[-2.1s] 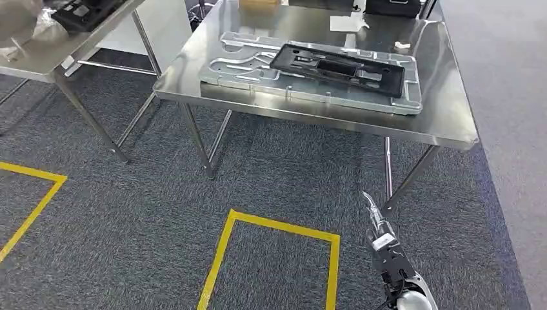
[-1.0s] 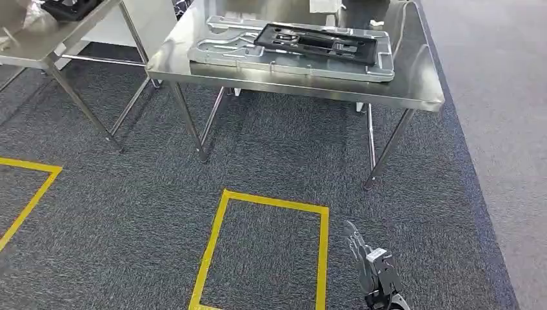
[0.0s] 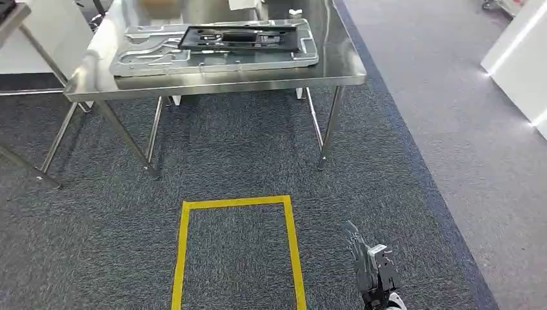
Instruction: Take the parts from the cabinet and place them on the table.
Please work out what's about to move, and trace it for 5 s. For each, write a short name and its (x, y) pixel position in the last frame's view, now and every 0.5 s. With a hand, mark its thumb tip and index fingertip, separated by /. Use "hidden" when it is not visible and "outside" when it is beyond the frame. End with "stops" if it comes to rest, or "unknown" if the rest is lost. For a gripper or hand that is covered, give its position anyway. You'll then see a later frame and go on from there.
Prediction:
right robot hand: (356, 257)/(349, 222) (347, 257)/(349, 225) (334, 263)/(352, 227) (326, 270)/(349, 229) (323, 274)/(347, 232) (323, 270)/(347, 230) (329, 271)/(352, 234) (332, 285)/(357, 248) (322, 292)/(348, 259) (311, 292)/(337, 260) (305, 288)/(330, 256)

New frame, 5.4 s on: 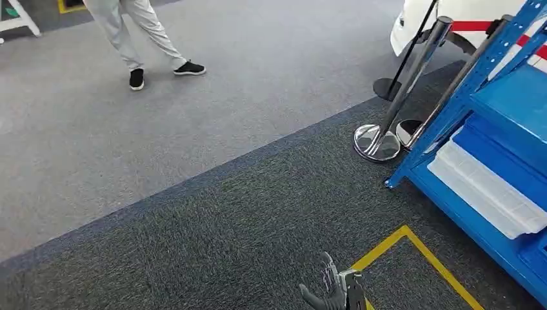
right robot hand: (300, 285)/(325, 253) (302, 281)/(327, 251) (295, 280)/(319, 250) (287, 285)/(310, 253) (286, 289)/(309, 257) (286, 292)/(308, 260) (288, 287)/(306, 262) (304, 287)/(306, 263) (302, 287)/(308, 265) (294, 287)/(311, 267) (292, 291)/(308, 274)

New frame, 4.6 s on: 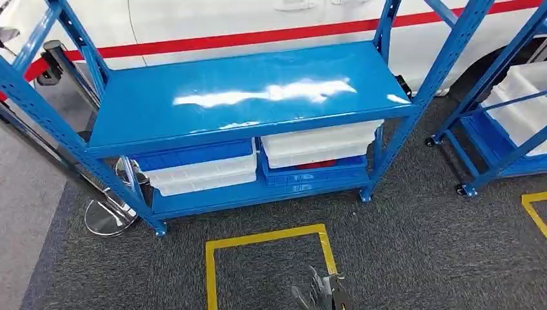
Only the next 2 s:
right robot hand: (292, 287)/(311, 267) (291, 292)/(307, 276) (291, 298)/(303, 285) outside outside

